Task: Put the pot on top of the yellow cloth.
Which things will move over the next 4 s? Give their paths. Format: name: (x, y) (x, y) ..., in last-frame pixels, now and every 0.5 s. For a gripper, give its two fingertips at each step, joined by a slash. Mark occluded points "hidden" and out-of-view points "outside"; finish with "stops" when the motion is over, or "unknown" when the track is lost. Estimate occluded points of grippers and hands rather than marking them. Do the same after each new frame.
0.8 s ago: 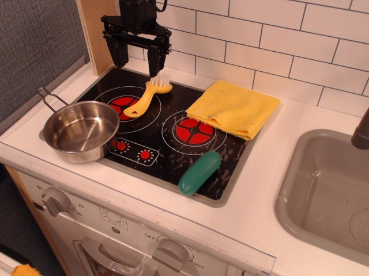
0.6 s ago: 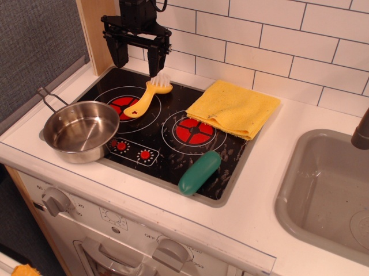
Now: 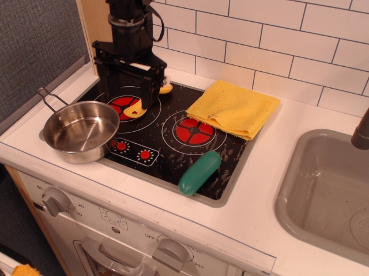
small silver pot: (81, 131) (81, 131) (81, 131) (80, 133) (150, 98) (204, 80) (223, 87) (227, 100) (229, 102)
black robot gripper: (112, 97)/(146, 108) (99, 130)/(130, 147) (102, 144)/(120, 161) (102, 146)/(112, 153) (175, 114)/(182, 120) (227, 99)/(234, 104) (242, 106)/(249, 111) (239, 113)/(252, 123) (208, 96)/(237, 110)

